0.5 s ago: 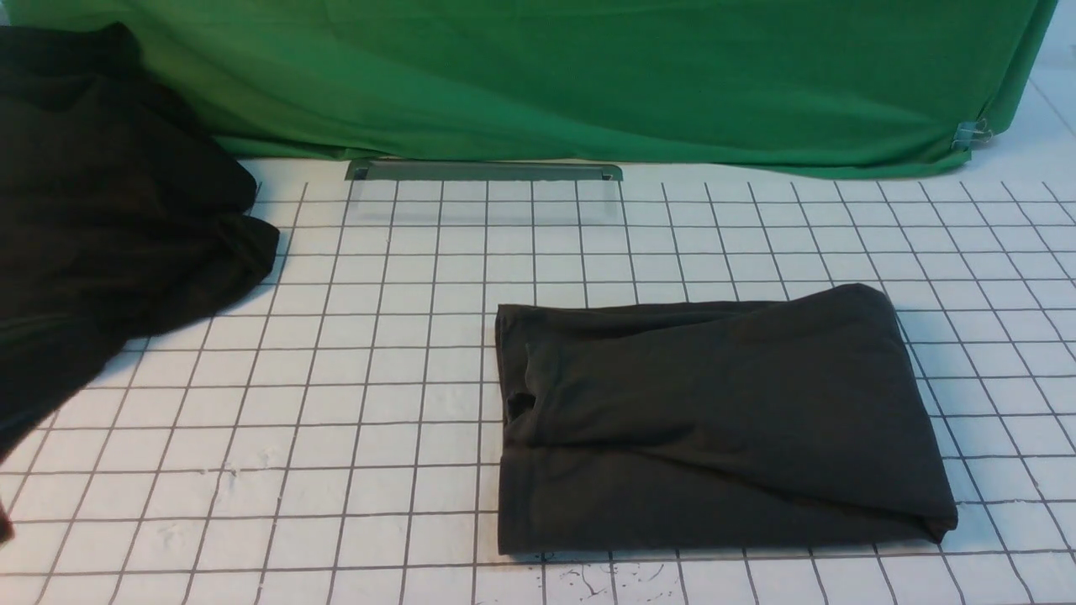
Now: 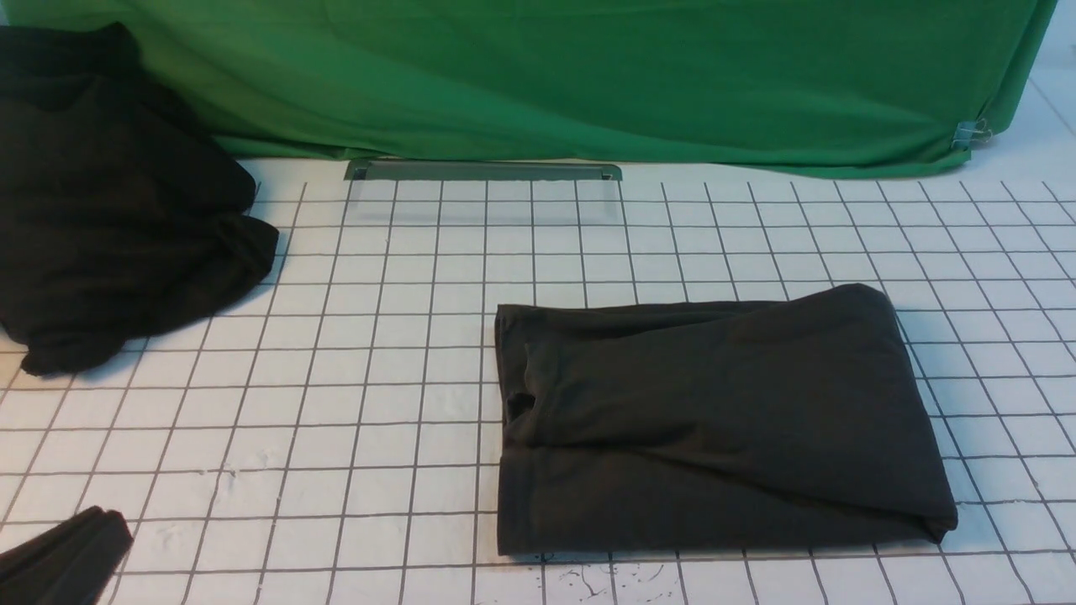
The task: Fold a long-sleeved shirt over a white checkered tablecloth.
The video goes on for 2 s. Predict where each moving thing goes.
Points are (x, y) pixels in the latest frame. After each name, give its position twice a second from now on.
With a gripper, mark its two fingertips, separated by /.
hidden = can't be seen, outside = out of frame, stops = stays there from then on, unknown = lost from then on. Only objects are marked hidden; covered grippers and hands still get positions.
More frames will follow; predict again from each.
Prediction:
robot's left gripper: (106, 522)/(110, 523) (51, 523)/(55, 524) (16, 552)/(21, 552) stops

